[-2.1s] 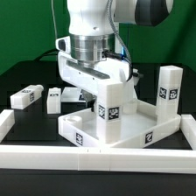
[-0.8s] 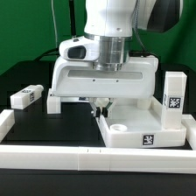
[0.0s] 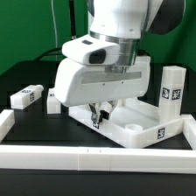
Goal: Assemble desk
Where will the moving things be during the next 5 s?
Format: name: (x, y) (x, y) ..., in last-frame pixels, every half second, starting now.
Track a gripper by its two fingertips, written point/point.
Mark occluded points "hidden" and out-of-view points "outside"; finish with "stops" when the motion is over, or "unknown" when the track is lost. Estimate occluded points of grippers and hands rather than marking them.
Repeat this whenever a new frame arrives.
white desk top: (126, 122) (124, 123) (123, 125) (121, 126) (128, 130) (133, 133) (135, 135) stops
white tagged desk leg: (116, 78) (105, 81) (94, 84) (82, 86) (86, 89) (90, 91) (92, 92) stops
gripper: (99, 120)/(101, 120) (97, 121)/(99, 120) (117, 128)/(117, 127) (127, 136)/(127, 134) (135, 139)/(135, 138) (144, 146)/(144, 144) (142, 140)/(142, 135) (135, 117)/(134, 103) (117, 113)/(119, 100) (89, 106)/(106, 96) (79, 103)/(106, 98)

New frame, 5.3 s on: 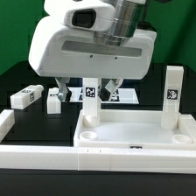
white desk top: (135, 135) (135, 135) (135, 135) (135, 135) (135, 135) (132, 134) stops
gripper: (68, 100)/(101, 100) (50, 98)/(88, 99) (20, 104)/(58, 104) (8, 99)/(43, 98) (11, 98)/(45, 97) (25, 92)/(56, 91) (20, 94)/(50, 92) (22, 95)/(52, 93) (22, 93)/(49, 94) (28, 90)/(54, 90) (27, 94)/(54, 94)

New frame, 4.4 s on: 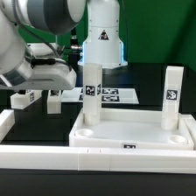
white desk top: (131, 134) (131, 134) (131, 134) (131, 134) (131, 134) (136, 137) (136, 137) (135, 137) (134, 137) stops
white tagged desk leg: (54, 100) (54, 100) (54, 100) (54, 100) (54, 100) (54, 100) (54, 100) (53, 100) (50, 100) (47, 99) (42, 91)
gripper: (25, 92)/(52, 93) (27, 93)/(54, 94) (27, 94)/(53, 94) (25, 95)/(52, 95) (25, 95)/(52, 95) (32, 94)/(60, 95) (33, 96)/(60, 97) (36, 102)/(62, 103) (42, 103)/(57, 104) (37, 102)/(50, 102) (29, 84)/(43, 83)

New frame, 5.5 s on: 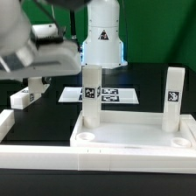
white tagged desk leg: (38, 82) (34, 83) (31, 84) (21, 91) (75, 84) (109, 85) (141, 87) (170, 90) (182, 93) (185, 96) (190, 100)
gripper: (28, 82)/(43, 81) (19, 75)/(35, 74) (20, 70)/(37, 70) (11, 71)/(29, 72) (66, 59)/(85, 60) (83, 61)/(103, 62) (141, 57)/(162, 56) (165, 58)/(186, 56) (174, 60)/(194, 58) (181, 65)/outside (187, 70)/outside

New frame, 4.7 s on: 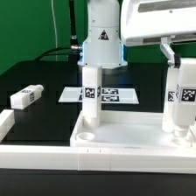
white tagged desk leg: (187, 97) (192, 103) (186, 104) (186, 105) (187, 108) (188, 112) stops
gripper: (181, 66)/outside (189, 73)/outside (182, 73)/outside (181, 74)/outside (184, 79)/outside (184, 83)/outside (175, 83)/outside (172, 67)/outside (171, 68)/outside (171, 78)/outside (172, 82)/outside

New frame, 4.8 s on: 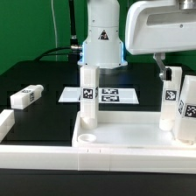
gripper: (172, 80)/outside (171, 84)/outside (182, 84)/outside (182, 84)/outside (179, 84)/outside (179, 85)/(194, 86) (170, 87)/outside (170, 90)/outside (175, 90)/outside (185, 90)/outside (183, 90)/outside

